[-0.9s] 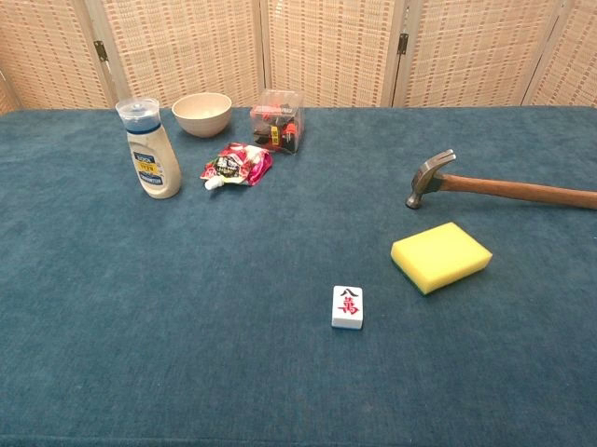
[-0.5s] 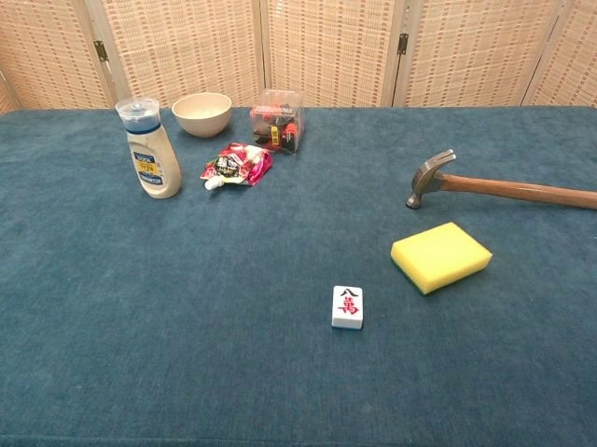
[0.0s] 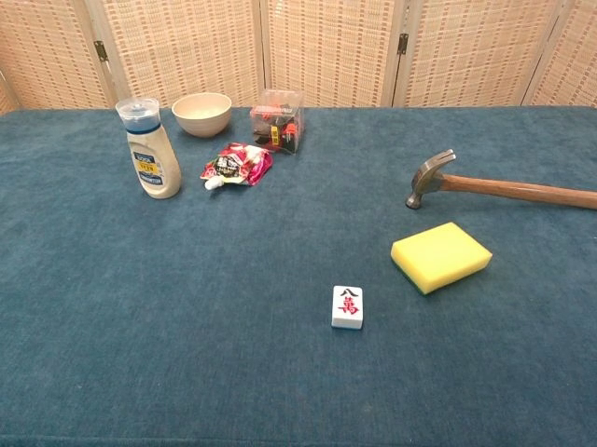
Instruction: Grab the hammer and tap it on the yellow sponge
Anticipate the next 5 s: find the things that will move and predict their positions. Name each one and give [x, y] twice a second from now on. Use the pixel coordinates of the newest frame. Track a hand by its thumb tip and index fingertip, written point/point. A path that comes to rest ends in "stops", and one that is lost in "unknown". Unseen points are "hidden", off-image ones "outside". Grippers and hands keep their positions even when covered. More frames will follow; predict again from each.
claw hammer with wooden handle: [496, 186] [496, 186] [496, 186] [496, 186] [496, 186] [496, 186] [497, 185] [498, 170] [507, 156] [512, 172] [514, 195]
five-fingered robot hand: outside [563, 171]/[521, 110] [496, 181]/[465, 144] [467, 192]/[446, 171] [460, 191]/[445, 174] [459, 192]/[447, 179] [461, 191]/[452, 189] [467, 178]/[458, 182] [484, 167]/[471, 170] [494, 184]/[478, 188] [503, 208]/[484, 214]

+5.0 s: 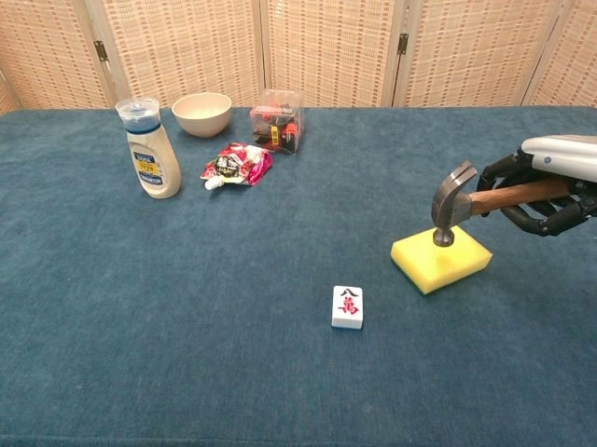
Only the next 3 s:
claw hammer with wooden handle: [514, 195] [507, 212] [498, 186] [509, 172] [513, 165] [507, 183] [506, 209]
five-fingered robot hand: [503, 208]/[484, 214] [489, 225]/[472, 231] [479, 198]/[461, 204] [494, 183]/[477, 188] [497, 174]/[481, 178] [495, 171]/[481, 150] [506, 167]/[493, 107]

